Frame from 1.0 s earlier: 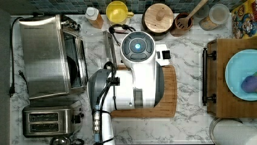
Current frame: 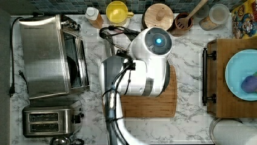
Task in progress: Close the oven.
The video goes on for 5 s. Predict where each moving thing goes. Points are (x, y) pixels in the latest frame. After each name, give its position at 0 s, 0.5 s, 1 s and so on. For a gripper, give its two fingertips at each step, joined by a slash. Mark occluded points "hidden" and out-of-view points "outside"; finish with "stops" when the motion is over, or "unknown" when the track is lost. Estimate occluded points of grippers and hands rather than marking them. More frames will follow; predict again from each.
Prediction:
robot gripper: (133, 56)/(133, 59) (127, 56)/(127, 59) (121, 56)/(122, 59) (119, 57)/(119, 60) (111, 57)/(112, 60) (108, 58)/(108, 61) (107, 60)/(107, 63) (108, 61)/(108, 64) (109, 62)/(110, 64) (108, 62)/(109, 65) (96, 60)/(96, 63)

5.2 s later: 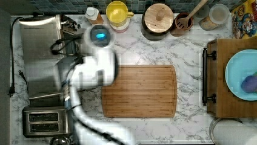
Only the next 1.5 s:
robot gripper: (90, 59)/(90, 62) (73, 60)/(74, 63) (67, 67)/(68, 70) (82, 66)/(84, 69)

